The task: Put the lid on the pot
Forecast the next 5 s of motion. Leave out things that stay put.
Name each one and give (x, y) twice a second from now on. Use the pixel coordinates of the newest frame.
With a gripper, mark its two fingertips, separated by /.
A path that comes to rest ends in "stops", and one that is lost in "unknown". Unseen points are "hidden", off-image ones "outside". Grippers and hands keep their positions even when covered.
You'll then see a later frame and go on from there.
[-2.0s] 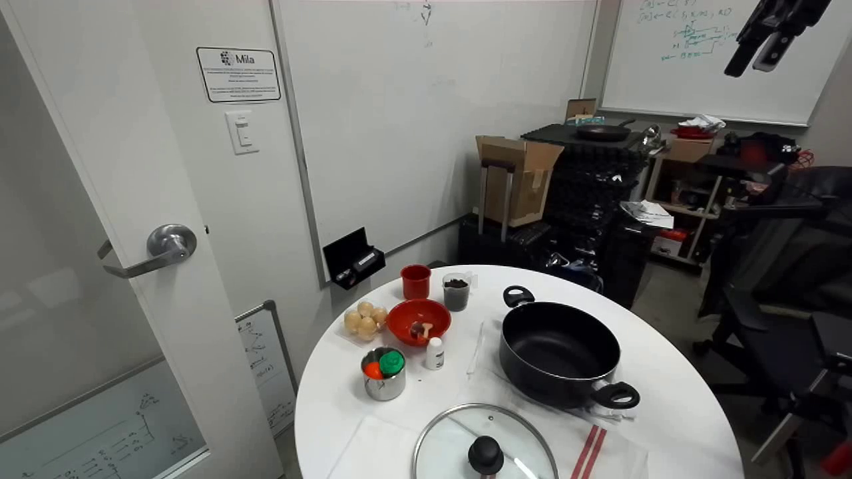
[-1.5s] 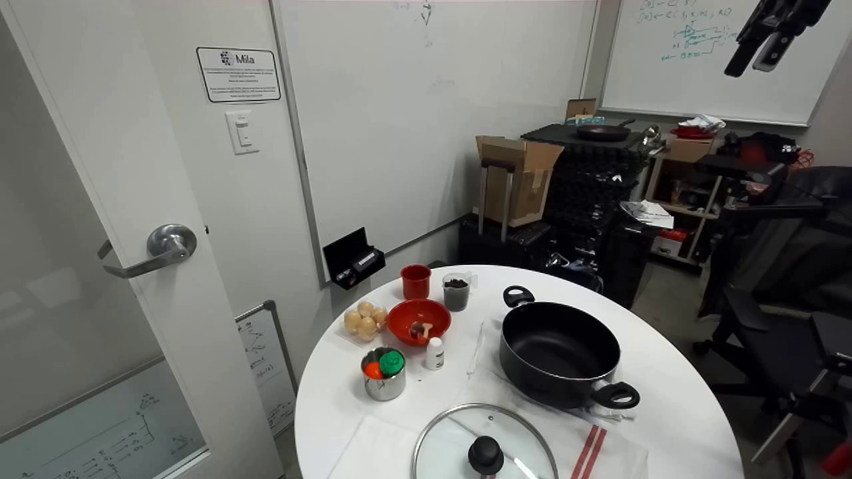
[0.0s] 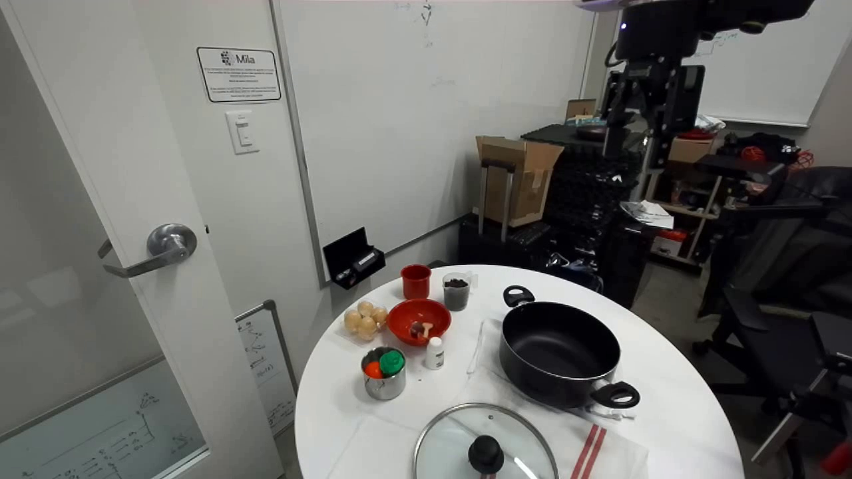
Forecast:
gripper: (612, 155)/(648, 170) (561, 221)/(596, 250) (532, 297)/(566, 333) (509, 349)/(540, 388) (488, 383)/(516, 424) (478, 412)/(506, 453) (476, 417)/(503, 458) (476, 423)/(503, 465) (478, 432)/(496, 459) (476, 431)/(490, 453) (472, 423)/(486, 445)

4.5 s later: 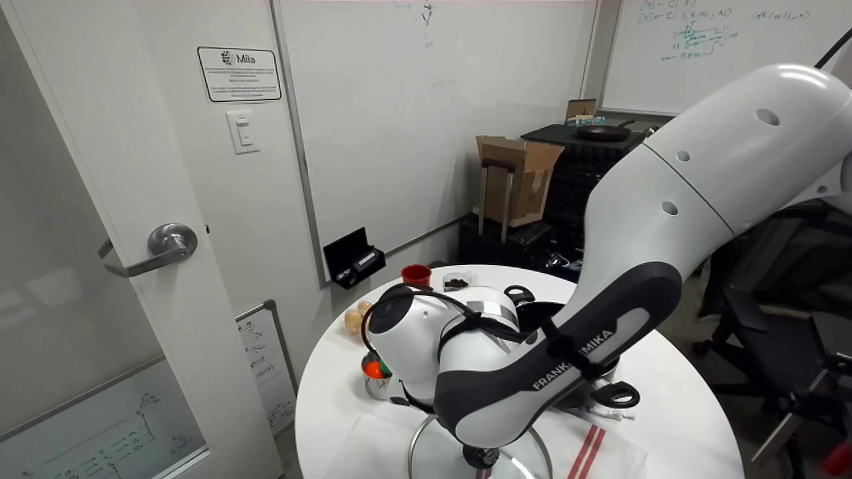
glass lid with black knob: (481, 467) (476, 459) (467, 432) (473, 402) (485, 367) (505, 344) (525, 334) (543, 329) (561, 326) (569, 332) (569, 334)
gripper: (476, 431)/(491, 453) (473, 424)/(487, 446) (465, 399)/(479, 420) (469, 368)/(483, 388) (484, 330)/(495, 349) (510, 313)/(515, 328) (530, 304)/(532, 317) (550, 301)/(549, 312) (568, 303)/(564, 314) (578, 311)/(573, 321) (579, 313)/(573, 324)

